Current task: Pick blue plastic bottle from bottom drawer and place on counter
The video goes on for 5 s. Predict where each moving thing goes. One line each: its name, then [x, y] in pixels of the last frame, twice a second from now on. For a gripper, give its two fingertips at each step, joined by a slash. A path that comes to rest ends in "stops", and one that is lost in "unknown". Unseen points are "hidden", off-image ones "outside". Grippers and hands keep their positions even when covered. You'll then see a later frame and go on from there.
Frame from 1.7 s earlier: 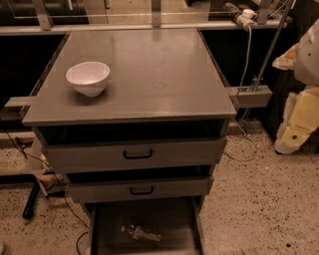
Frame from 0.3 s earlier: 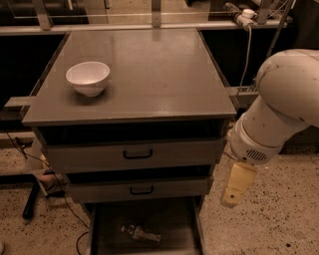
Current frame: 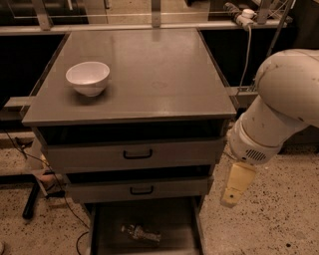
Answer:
robot gripper: [227, 205]/[230, 133] [200, 222]/[208, 160] [175, 233]/[187, 180] [174, 237]/[187, 186] [175, 238]/[192, 194] [174, 239]/[195, 202] [168, 243]/[188, 207] [156, 246]/[174, 211] [152, 249]/[170, 214] [149, 253]/[167, 218] [144, 252]/[162, 221]

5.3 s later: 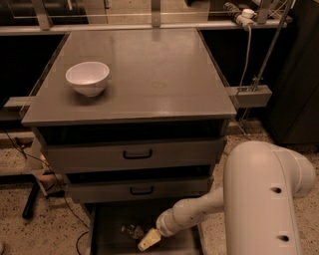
robot gripper: [141, 249]/[158, 221] [140, 249]/[156, 221] [138, 248]/[152, 221] [137, 250]/[152, 221] [133, 253]/[152, 223] [133, 253]/[152, 222] [133, 253]/[151, 221] [135, 250]/[150, 224] [138, 245]/[148, 227] [139, 242]/[148, 229] [139, 242]/[148, 229]

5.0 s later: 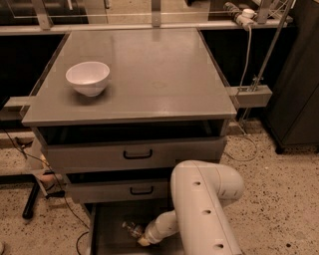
clear plastic water bottle: [141, 233] [144, 233] [149, 232] [155, 234] [159, 234] [167, 234] [174, 232] [179, 226] [183, 218] [187, 210] [189, 196]
robot gripper: [139, 242]/[148, 229] [142, 242]/[152, 228] [147, 241]/[158, 226] [153, 244]/[165, 229] [157, 244]/[168, 229] [164, 245]/[177, 229] [172, 244]/[185, 228] [177, 239]/[191, 222] [180, 231]/[195, 214] [183, 223]/[199, 205] [184, 209]/[201, 192]

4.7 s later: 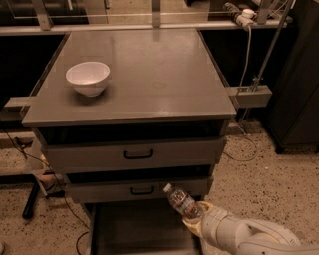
clear plastic water bottle: [188, 207] [190, 191] [191, 174] [195, 165] [201, 144] [208, 123] [211, 110] [218, 90] [217, 75] [204, 67] [183, 64]
robot gripper: [184, 220]/[200, 203] [184, 204]/[201, 187] [185, 187]/[202, 169] [189, 178]/[207, 159] [195, 158]/[214, 139] [201, 138]/[221, 117] [204, 125]/[224, 103] [211, 106]/[232, 84] [210, 91]/[230, 68] [198, 83]/[217, 60] [179, 79]/[196, 56]

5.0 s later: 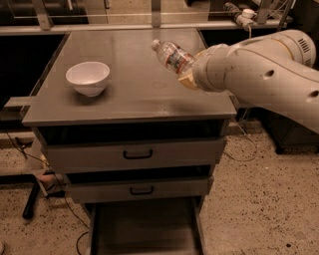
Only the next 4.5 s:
clear plastic water bottle: [183, 64] [177, 60] [169, 62] [162, 66] [156, 73] [156, 80] [156, 83] [156, 83] [157, 83] [159, 84]
robot gripper: [179, 79]/[196, 56] [173, 75]/[190, 53] [166, 76]/[181, 54] [158, 78]/[172, 57] [154, 85]/[166, 64] [154, 91]/[166, 70] [154, 93]/[166, 73] [154, 93]/[166, 73] [154, 93]/[166, 73] [151, 97]/[170, 67]

